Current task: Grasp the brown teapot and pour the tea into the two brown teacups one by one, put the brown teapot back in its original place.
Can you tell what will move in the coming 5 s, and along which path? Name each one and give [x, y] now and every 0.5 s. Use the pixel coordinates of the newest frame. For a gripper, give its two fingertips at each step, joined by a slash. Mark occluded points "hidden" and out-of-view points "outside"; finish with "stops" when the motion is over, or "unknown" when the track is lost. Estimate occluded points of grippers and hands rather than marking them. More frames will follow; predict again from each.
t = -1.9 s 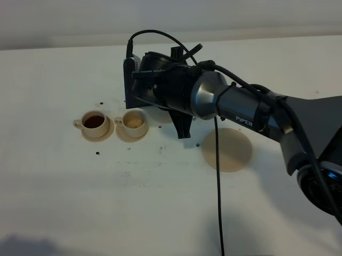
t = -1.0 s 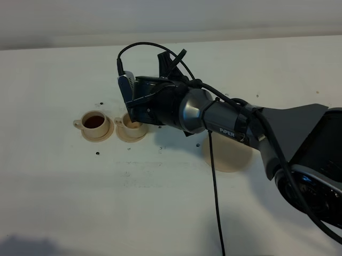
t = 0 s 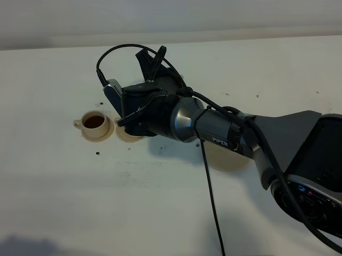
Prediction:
brown teapot: [159, 95] [153, 93] [155, 91] [154, 90] [152, 88] hidden hidden hidden hidden hidden [167, 129]
black robot gripper: [171, 85]/[176, 81] [163, 79]/[169, 75] [166, 77]/[172, 74] [165, 75]/[170, 72] [159, 70]/[165, 68] [161, 72]/[167, 70] [163, 75]/[169, 72] [165, 78]/[170, 75] [173, 88]/[177, 83] [185, 107]/[187, 100] [187, 133]/[190, 127]

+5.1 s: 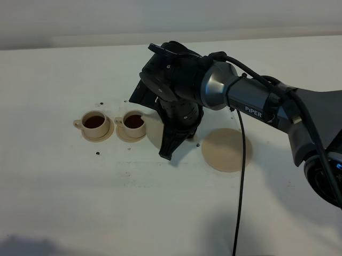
brown teapot: [167, 129] [177, 129] [186, 129] [202, 131] [226, 134] [230, 137] [230, 139] stops
black robot gripper: [188, 139]/[191, 134] [197, 140]/[201, 135] [207, 142]/[211, 136] [221, 144]/[226, 139] [242, 149]/[248, 144] [246, 153]/[251, 148] [245, 156]/[251, 152] [257, 173]/[269, 167] outside outside outside

